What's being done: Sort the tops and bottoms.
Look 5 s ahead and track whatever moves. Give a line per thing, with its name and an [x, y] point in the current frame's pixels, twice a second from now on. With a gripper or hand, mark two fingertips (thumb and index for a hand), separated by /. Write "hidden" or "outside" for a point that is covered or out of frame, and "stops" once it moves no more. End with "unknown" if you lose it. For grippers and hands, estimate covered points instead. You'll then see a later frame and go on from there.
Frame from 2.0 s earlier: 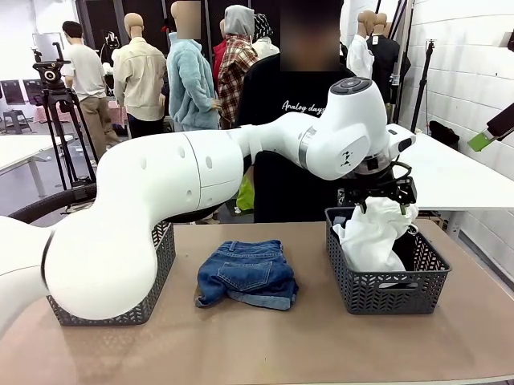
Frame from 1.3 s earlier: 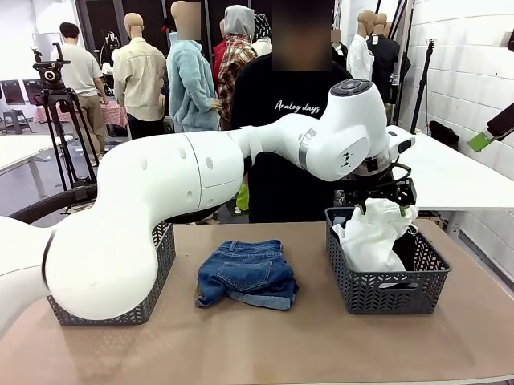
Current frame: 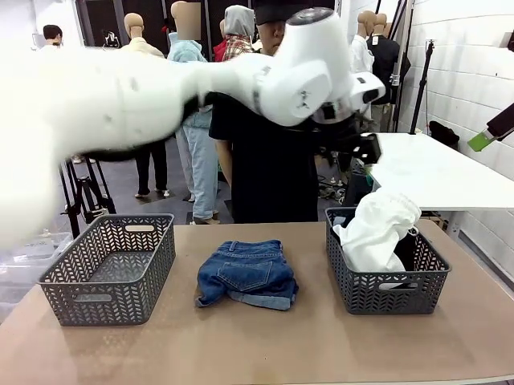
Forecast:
robot's left gripper: [371, 172]/[337, 166] [342, 183]/[307, 176] [342, 188]/[309, 181] [269, 153]/[236, 149] [244, 155]/[209, 151] [240, 159]/[205, 154] [240, 158]/[205, 153] [240, 158]/[205, 153] [240, 158]/[205, 153] [208, 156]/[173, 150] [205, 156]/[170, 149]
robot's right gripper: [495, 138]/[473, 146] [495, 138]/[473, 146] [495, 138]/[473, 146] [495, 138]/[473, 146] [495, 138]/[473, 146] [495, 138]/[473, 146] [499, 132]/[478, 142] [388, 170]/[385, 184] [331, 189]/[328, 201] [331, 189]/[328, 201] [279, 225]/[279, 240]

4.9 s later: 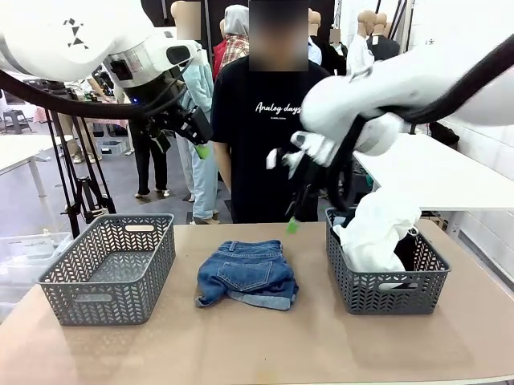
blue denim shorts: [247, 274] [247, 274] [247, 274] [247, 274] [247, 274] [247, 274] [247, 274] [248, 274] [249, 274] [253, 253] [260, 228]
robot's right gripper: [290, 217]/[289, 231] [266, 233]/[269, 249] [265, 233]/[268, 249] [251, 246]/[249, 264] [254, 254]/[249, 272] [252, 257]/[248, 275] [253, 264]/[249, 280] [252, 270]/[250, 280] [252, 273]/[251, 276] [259, 238]/[258, 240] [267, 208]/[266, 211]

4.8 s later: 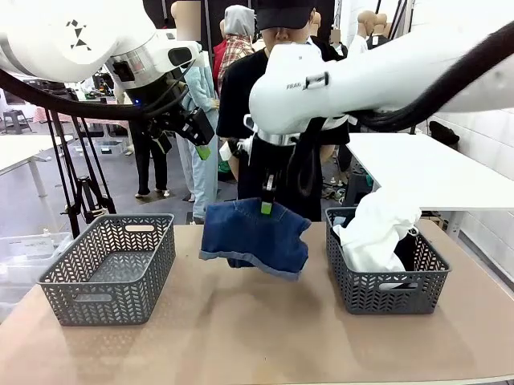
blue denim shorts: [255, 237] [266, 213] [277, 188] [278, 189] [277, 190] [277, 190] [277, 190] [277, 190] [277, 190] [278, 189] [303, 189]
human hand on the right: outside outside outside outside outside outside [365, 193]/[376, 198] [386, 125]/[394, 139] [374, 124]/[378, 148] [371, 128]/[377, 152] outside
robot's right gripper: [266, 210]/[265, 212] [267, 215]/[266, 217] [287, 156]/[286, 158] [285, 160]/[284, 163] [285, 160]/[284, 163] [285, 160]/[284, 163] [285, 160]/[284, 163] [285, 160]/[284, 163] [285, 160]/[284, 163] [285, 160]/[284, 163] [317, 126]/[316, 129]

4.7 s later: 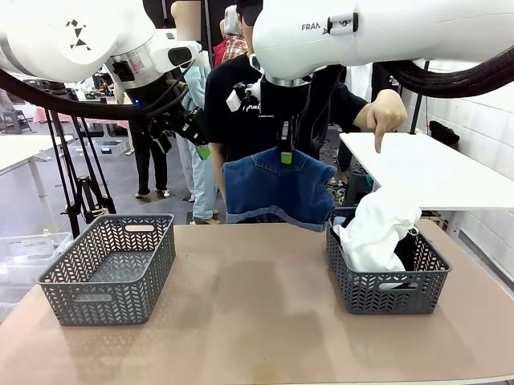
white top: [376, 233] [379, 239] [383, 246] [384, 249] [384, 253] [382, 257] stops
blue denim shorts: [279, 188] [319, 189] [359, 190] [373, 192] [390, 204] [373, 227] [373, 228] [372, 230] [372, 232] stops
robot's right gripper: [289, 157]/[288, 159] [342, 119]/[340, 122] [385, 158]/[383, 160] [390, 163]/[387, 165] [411, 182]/[408, 183] [385, 217]/[382, 218] [383, 220]/[381, 221] [379, 238]/[377, 239] [377, 241]/[374, 242] [377, 238]/[373, 240] [381, 221]/[367, 229]

